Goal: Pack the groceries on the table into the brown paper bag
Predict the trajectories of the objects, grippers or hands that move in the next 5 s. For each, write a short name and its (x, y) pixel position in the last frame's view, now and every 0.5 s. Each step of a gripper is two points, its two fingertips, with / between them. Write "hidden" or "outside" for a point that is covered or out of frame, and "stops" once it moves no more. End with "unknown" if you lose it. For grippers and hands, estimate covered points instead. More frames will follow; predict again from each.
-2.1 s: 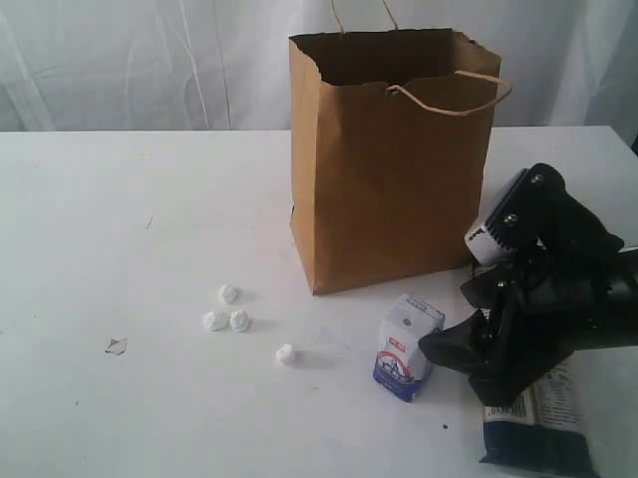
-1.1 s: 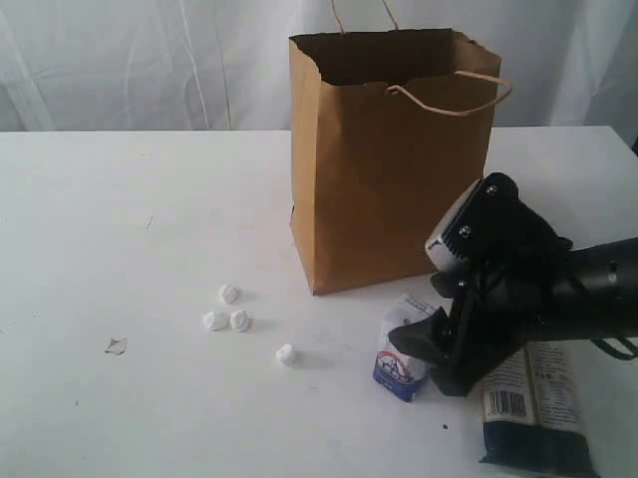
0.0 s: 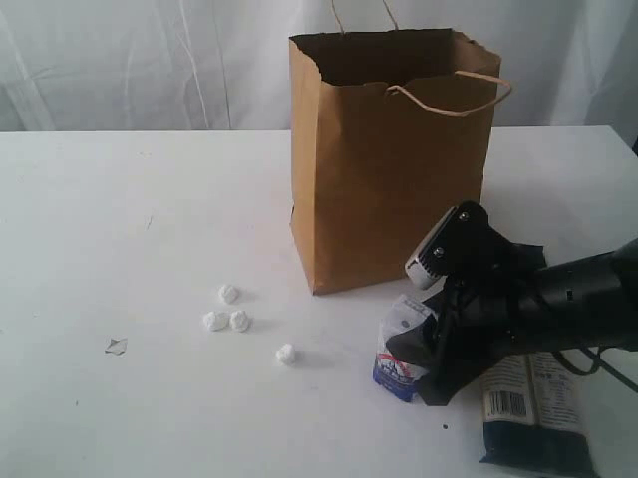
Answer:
small blue and white carton: (406, 348) (405, 337) (407, 286) (454, 154) (510, 22) hidden (418, 27) (413, 63) hidden hidden hidden
robot's right gripper: (390, 354)/(414, 322) (390, 340)/(414, 307) (388, 304)/(414, 267) (461, 106)/(510, 70) outside outside (399, 32)/(441, 21) (401, 34)/(457, 20) (431, 13)/outside (614, 5)/outside outside

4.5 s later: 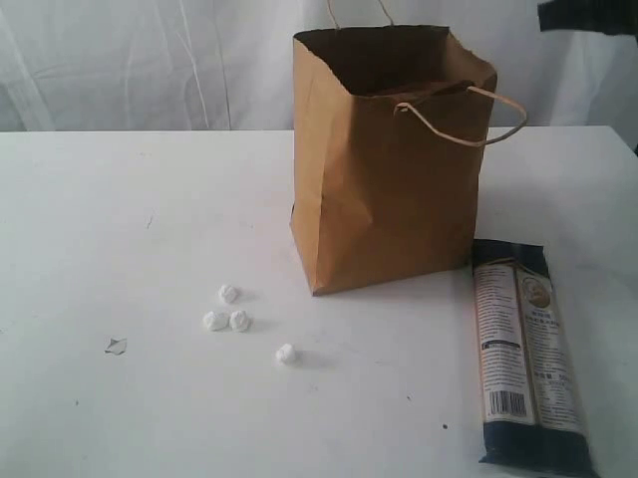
robot's right gripper: (614, 5)/outside outside (564, 313)/(564, 314) (592, 219)/(592, 219) outside (472, 301)/(558, 280) (464, 264)/(552, 248) (455, 302)/(541, 304) (456, 296)/(542, 303) (458, 302)/(542, 312) (480, 312)/(515, 317)

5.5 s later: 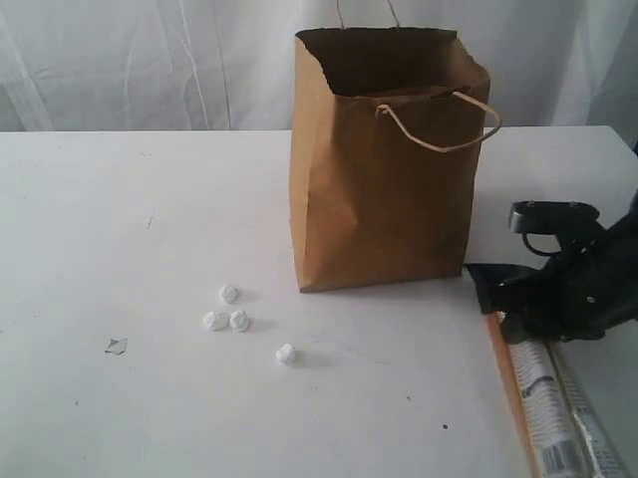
long spaghetti packet: (546, 386) (562, 368) (576, 334) (566, 370) (562, 380) (562, 380) (562, 380) (563, 380) (564, 380) (570, 374) (578, 364)
robot's right gripper: (504, 343)/(536, 344) (529, 322)/(553, 323) (550, 275)/(572, 279) (540, 319)/(560, 325) (526, 320)/(569, 333) (576, 300)/outside (499, 313)/(569, 305) (499, 317)/(569, 311) (513, 343)/(558, 339) (516, 347)/(554, 341) (533, 328)/(560, 333)

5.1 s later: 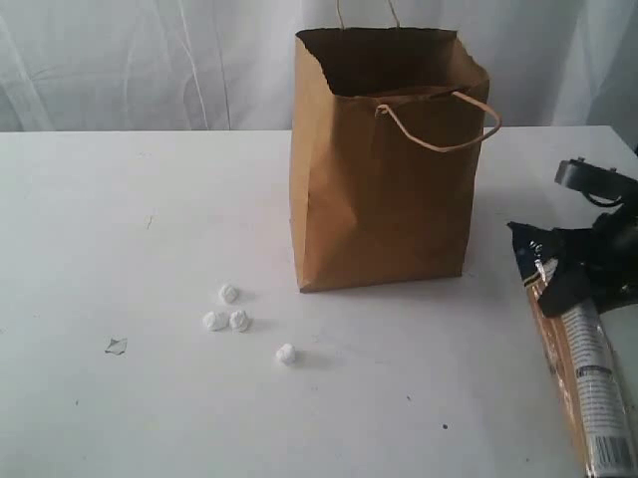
long spaghetti packet: (580, 362) (588, 261) (596, 159) (546, 42) (459, 12) (404, 10) (413, 16) (372, 40) (367, 49) (369, 55) (383, 56)
robot's right gripper: (539, 313)/(565, 319) (588, 218)/(608, 232) (615, 126)/(634, 140) outside outside outside outside outside outside outside outside

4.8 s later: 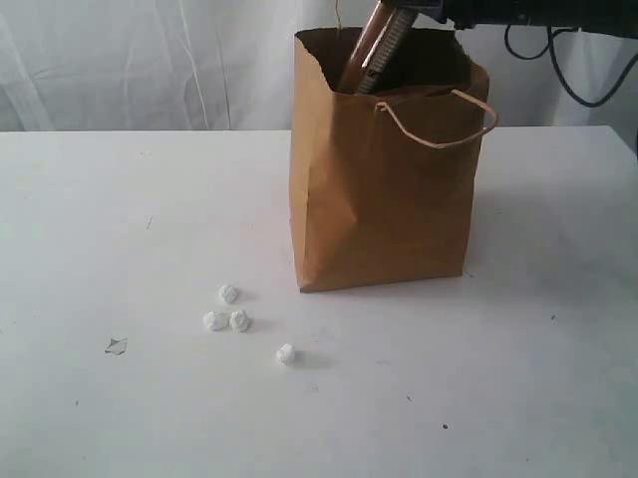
long spaghetti packet: (371, 58) (401, 54) (411, 60) (425, 61) (436, 62) (445, 67) (457, 74) stops
robot's right gripper: outside outside (442, 6)/(459, 13) (470, 19)/(489, 27) (483, 3)/(505, 13) outside outside outside outside outside outside

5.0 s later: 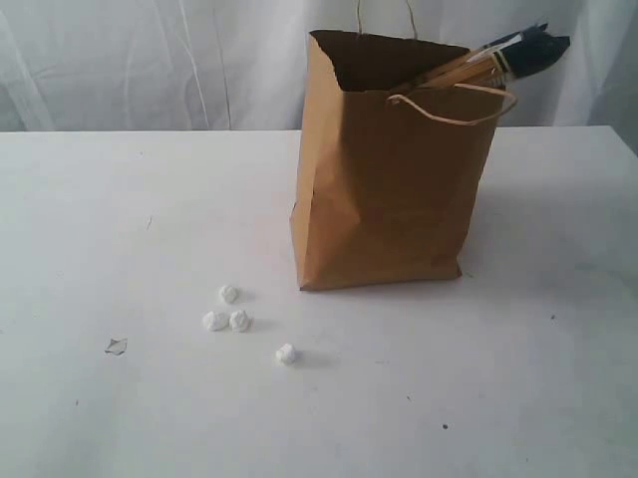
robot's left gripper: outside outside (101, 292)/(104, 292) (199, 309)/(202, 310) (173, 326)/(180, 329) (208, 285)/(236, 313) (205, 283)/(227, 317) (202, 293)/(222, 328) (203, 298)/(220, 328) (205, 296)/(224, 328) (206, 303)/(224, 333)

